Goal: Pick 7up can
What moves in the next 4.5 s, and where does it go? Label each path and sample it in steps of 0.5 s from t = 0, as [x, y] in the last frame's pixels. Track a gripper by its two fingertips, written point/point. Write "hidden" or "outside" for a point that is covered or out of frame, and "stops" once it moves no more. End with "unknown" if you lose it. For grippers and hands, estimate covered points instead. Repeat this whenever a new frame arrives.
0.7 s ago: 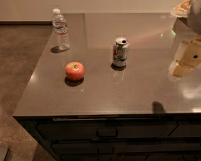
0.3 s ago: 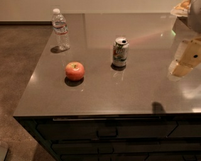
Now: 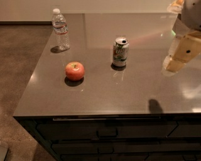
silver and green 7up can: [121, 52] [121, 52] [121, 52] [121, 52] [121, 52] [121, 52] [121, 52] [120, 52] [117, 49] [112, 41]
robot gripper: [166, 74]/[168, 9] [155, 65]/[162, 8] [143, 58]/[156, 11] [132, 56]/[149, 18] [121, 58]/[139, 25] [117, 59]/[135, 29] [114, 59]/[131, 31] [116, 56]/[124, 41] [114, 51]/[119, 41] [109, 43]/[114, 34]

